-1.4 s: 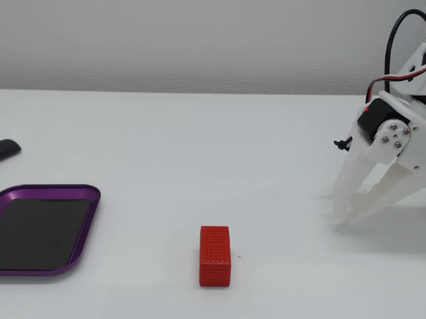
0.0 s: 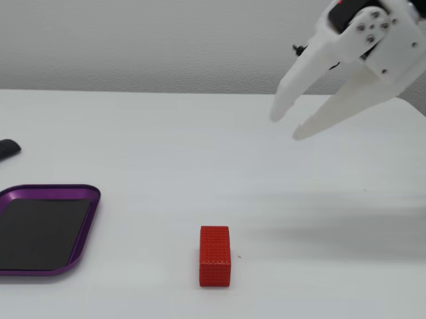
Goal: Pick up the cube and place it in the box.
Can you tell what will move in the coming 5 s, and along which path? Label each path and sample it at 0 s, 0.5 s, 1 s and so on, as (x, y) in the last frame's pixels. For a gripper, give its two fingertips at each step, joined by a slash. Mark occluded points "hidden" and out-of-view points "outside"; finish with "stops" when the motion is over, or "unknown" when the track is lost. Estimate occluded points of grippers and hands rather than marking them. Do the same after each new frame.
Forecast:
red block: (215, 256) (215, 256) (215, 256) (215, 256) (215, 256) (218, 249) (231, 216) (183, 194) (135, 171) (51, 172) (30, 219)
white robot gripper: (274, 120)/(295, 138) (231, 160)/(276, 185) (189, 201)/(257, 232) (175, 225)/(246, 255) (179, 240)/(241, 262) (187, 246)/(239, 261) (208, 218)/(248, 227) (161, 190)/(199, 206) (115, 162)/(150, 184) (27, 163)/(67, 186) (24, 191)/(64, 208)

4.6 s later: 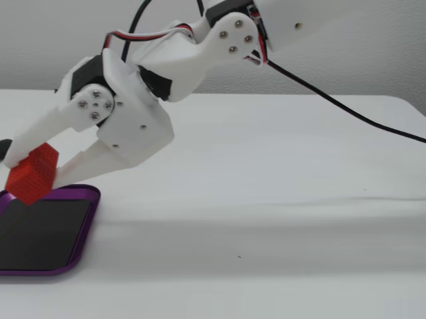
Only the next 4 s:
red block: (32, 173) (29, 230) (2, 230) stops
white robot gripper: (7, 165)/(49, 187) (29, 197)/(67, 213) (30, 122)/(114, 152) outside (236, 35)/(299, 91) (274, 160)/(323, 201) (310, 200)/(332, 217) (331, 215)/(337, 221) (331, 215)/(337, 221)

